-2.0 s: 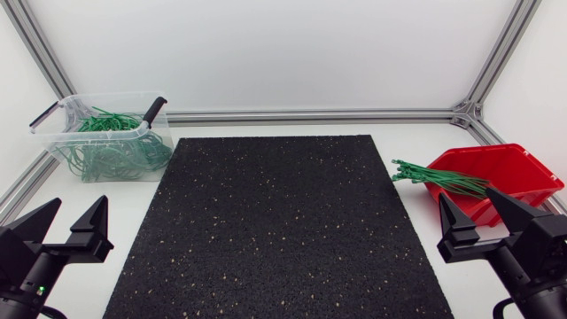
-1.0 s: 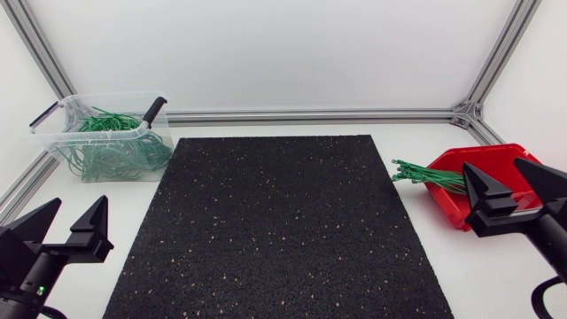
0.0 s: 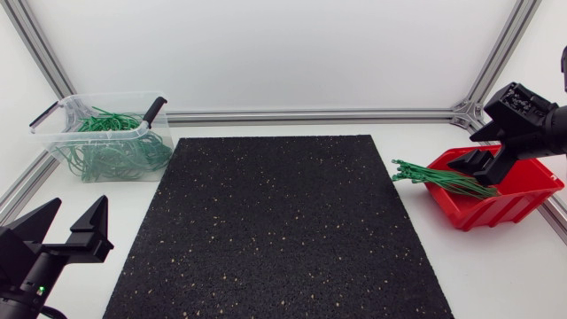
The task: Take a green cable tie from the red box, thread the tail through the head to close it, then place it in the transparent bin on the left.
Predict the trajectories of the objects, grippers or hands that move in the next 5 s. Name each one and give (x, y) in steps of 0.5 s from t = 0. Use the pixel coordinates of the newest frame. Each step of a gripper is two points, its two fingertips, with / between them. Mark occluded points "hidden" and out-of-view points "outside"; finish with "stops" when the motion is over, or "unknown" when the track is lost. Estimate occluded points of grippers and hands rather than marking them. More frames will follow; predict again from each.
green cable tie: (450, 183) (450, 183) (450, 183) (452, 185) (460, 191) (463, 195) (463, 195) (463, 195) (464, 198) stops
robot's right gripper: (444, 168)/(468, 140) (430, 190)/(439, 172) (426, 186)/(431, 175) (427, 185)/(428, 183) (439, 197)/(441, 193) (442, 206)/(451, 184) (438, 192)/(449, 170) (434, 191)/(445, 169) (437, 194)/(449, 171) (437, 211)/(448, 188) (442, 206)/(451, 187)

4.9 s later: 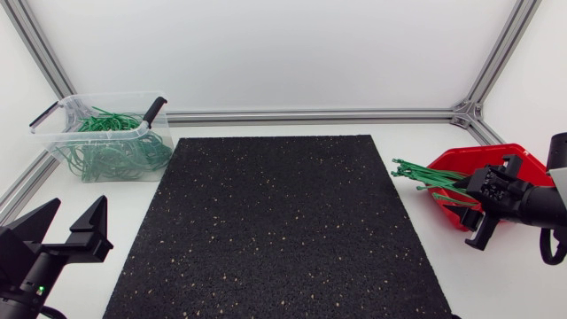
green cable tie: (464, 200) (464, 200) (464, 200) (474, 193) (475, 181) (461, 206) (422, 231) (374, 201) (328, 179) (285, 186) (268, 185)
robot's left gripper: (61, 200)/(111, 198) (61, 200)/(111, 198) (61, 200)/(111, 198) (61, 200)/(111, 198) (61, 200)/(111, 198) (61, 200)/(111, 198) (62, 200)/(111, 198) (70, 199)/(118, 198) (108, 178)/(151, 179) (174, 173)/(220, 179) (217, 180)/(264, 191)
robot's right gripper: (442, 208)/(452, 186) (440, 203)/(444, 194) (443, 202)/(443, 201) (454, 185)/(454, 185) (462, 168)/(462, 168) (435, 202)/(435, 202) (395, 217)/(395, 217) (359, 156)/(359, 156) (301, 142)/(301, 142) (253, 143)/(253, 143) (244, 125)/(244, 125)

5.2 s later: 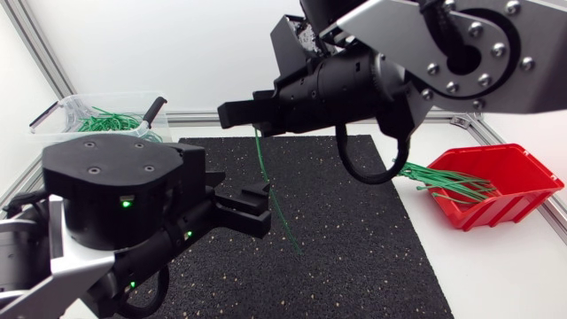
green cable tie: (268, 183) (272, 189) (264, 187) (246, 188) (235, 192) (226, 199) (226, 210) (228, 219) (231, 223) (237, 228) (243, 233)
robot's left gripper: (225, 175)/(272, 186) (235, 176)/(282, 183) (235, 171)/(265, 173) (245, 164)/(253, 164) (241, 178)/(241, 179) (234, 189)/(235, 189) (238, 202)/(238, 202) (242, 209)/(242, 209) (242, 214)/(242, 214) (226, 204)/(232, 210) (221, 204)/(228, 210)
robot's right gripper: (250, 124)/(250, 124) (257, 127)/(257, 127) (258, 129)/(258, 129) (255, 128)/(255, 128) (241, 111)/(258, 108) (250, 129)/(278, 110) (234, 184)/(248, 150) (219, 202)/(227, 176) (221, 192)/(223, 187) (236, 195)/(237, 195) (242, 205)/(242, 205)

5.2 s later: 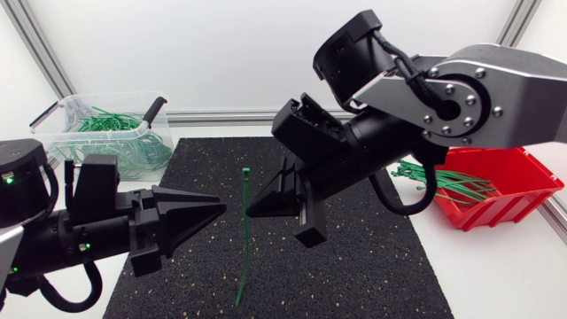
green cable tie: (245, 235) (237, 243) (230, 249) (230, 247) (230, 248) (229, 249) (228, 245) (228, 233) stops
robot's left gripper: (220, 202)/(227, 210) (219, 196)/(224, 205) (224, 186)/(227, 193) (227, 191)/(229, 197) (228, 193)/(229, 195) (229, 191)/(229, 191) (226, 184)/(226, 184) (226, 160)/(226, 160) (226, 152)/(226, 152) stops
robot's right gripper: (244, 217)/(244, 217) (238, 228)/(238, 228) (225, 230)/(225, 230) (226, 221)/(226, 221) (226, 222)/(226, 222) (225, 224)/(225, 224) (235, 224)/(239, 213) (274, 228)/(282, 188) (289, 198)/(293, 154) (281, 195)/(272, 150) (253, 203)/(230, 163)

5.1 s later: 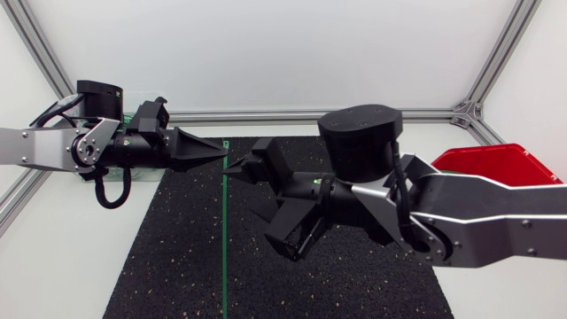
robot's right gripper: (246, 208)/(220, 170) (234, 248)/(203, 219) (231, 275)/(198, 252) (231, 280)/(197, 264) (232, 296)/(200, 286) (235, 293)/(205, 279) (222, 293)/(209, 287) (220, 294)/(212, 291) (224, 297)/(218, 294) (223, 295)/(222, 295) (218, 282)/(218, 282)

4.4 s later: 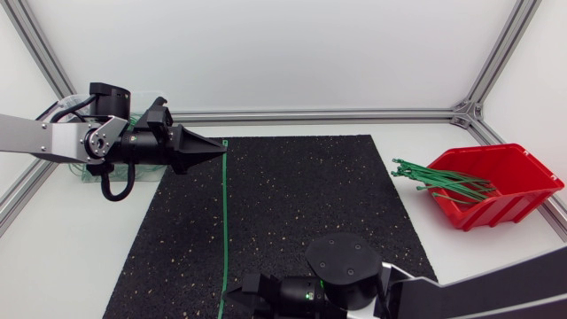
green cable tie: (225, 231) (228, 227) (227, 229) (220, 230) (210, 223) (203, 220) (236, 222) (258, 220) (265, 219) (266, 221) (271, 224)
robot's left gripper: (227, 152)/(227, 152) (231, 162)/(231, 162) (228, 173)/(228, 173) (221, 179)/(221, 179) (214, 171)/(213, 171) (222, 168)/(222, 168) (244, 169)/(244, 169) (260, 178)/(261, 178) (258, 167)/(259, 167) (259, 165)/(259, 165) (263, 168)/(263, 168)
robot's right gripper: (223, 296)/(222, 295) (218, 283)/(218, 283) (219, 268)/(219, 268) (216, 238)/(216, 238) (186, 222)/(186, 222) (166, 208)/(166, 208) (208, 180)/(208, 180) (241, 188)/(241, 188) (246, 189)/(246, 189) (247, 199)/(247, 199) (253, 200)/(253, 200)

